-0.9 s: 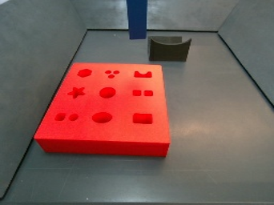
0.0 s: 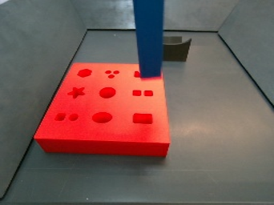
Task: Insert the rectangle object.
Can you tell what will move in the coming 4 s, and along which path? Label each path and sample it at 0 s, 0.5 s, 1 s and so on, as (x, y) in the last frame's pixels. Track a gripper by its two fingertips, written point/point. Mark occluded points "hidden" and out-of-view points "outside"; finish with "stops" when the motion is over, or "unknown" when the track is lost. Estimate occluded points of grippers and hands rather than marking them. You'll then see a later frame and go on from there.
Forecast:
blue rectangular peg: (149, 29) (149, 51) (143, 71) (137, 81) (139, 83) (142, 82) (141, 83) (140, 90) (144, 101)
gripper: outside (169, 19)/(135, 23) (161, 54)/(132, 57) (147, 66)/(119, 68) (154, 66)/(126, 69) (154, 65)/(126, 67) (155, 64)/(127, 66) (151, 73)/(126, 75) (157, 91)/(133, 93)

